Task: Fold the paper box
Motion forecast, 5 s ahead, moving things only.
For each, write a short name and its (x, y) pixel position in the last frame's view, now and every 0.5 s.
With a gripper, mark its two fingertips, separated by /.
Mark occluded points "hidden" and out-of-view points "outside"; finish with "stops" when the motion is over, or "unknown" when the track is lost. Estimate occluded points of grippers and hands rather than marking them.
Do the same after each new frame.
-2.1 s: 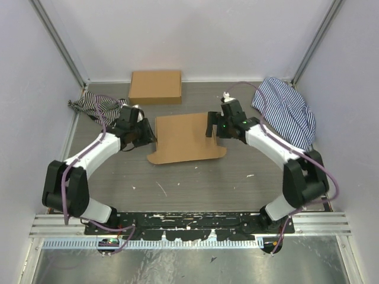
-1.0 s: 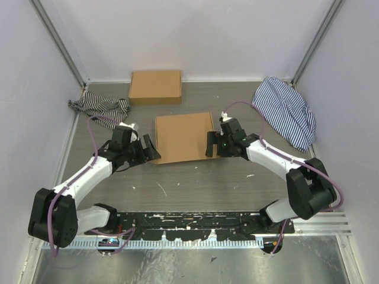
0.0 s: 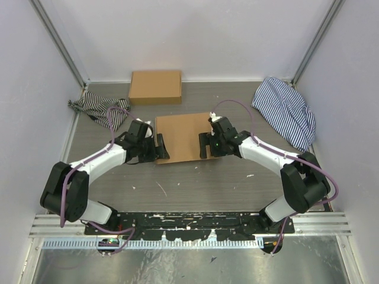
robot's left gripper: (154, 160)/(169, 157) (156, 161)/(170, 157) (158, 163)/(171, 159) (157, 164)/(170, 160) (158, 165)/(170, 161) (158, 166)/(170, 162) (159, 166)/(170, 162) (159, 166)/(170, 162) (160, 167)/(170, 164) stops
robot's right gripper: (201, 156)/(219, 153) (201, 158)/(218, 155) (203, 160)/(218, 158) (203, 157)/(218, 155) (204, 158)/(218, 156) (206, 159)/(218, 158) (207, 160)/(219, 159) stops

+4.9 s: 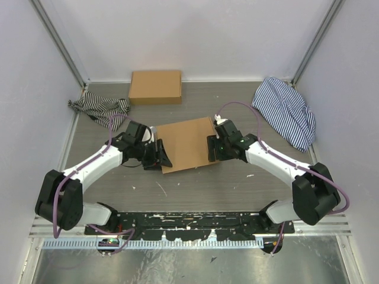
brown cardboard box: (188, 145) (187, 145) (185, 141) (185, 141) (185, 141) (186, 152) (185, 159) (182, 164) (180, 172) (180, 183) (180, 183)
robot's left gripper: (162, 169)/(172, 165) (161, 170)/(170, 167) (153, 167)/(164, 165) (158, 162)/(158, 162) (163, 166)/(163, 166) (167, 171)/(167, 171) (162, 176)/(162, 176) (164, 184)/(164, 184) (176, 184)/(176, 184) (174, 200)/(174, 200) (187, 211)/(187, 211)
robot's right gripper: (209, 158)/(222, 156) (208, 159)/(221, 158) (210, 160)/(224, 158) (197, 109)/(197, 109) (184, 110)/(184, 110) (187, 128)/(188, 128) (184, 136)/(185, 136) (179, 140)/(180, 139) (176, 147)/(176, 146) (176, 150)/(177, 150) (206, 147)/(207, 147)

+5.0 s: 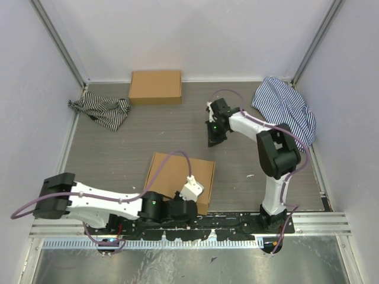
brown cardboard box: (180, 183) (179, 182) (176, 177) (177, 170) (184, 166) (184, 167) (184, 170) (185, 174) (188, 163) stops
robot's left gripper: (188, 212)/(188, 212) (198, 209)/(198, 209) (198, 200)/(198, 200) (200, 191)/(200, 191) (191, 181)/(195, 182) (160, 196)/(162, 196) (162, 199)/(163, 200) (160, 196)/(160, 196) (177, 190)/(177, 190) (160, 177)/(168, 178) (128, 159)/(150, 157)
robot's right gripper: (208, 146)/(209, 146) (206, 159)/(207, 159) (200, 155)/(201, 155) (198, 146)/(201, 145) (195, 128)/(198, 128) (173, 144)/(175, 143) (175, 150)/(177, 149) (179, 156)/(181, 155) (172, 138)/(173, 137) (197, 116)/(202, 115) (225, 132)/(246, 131)

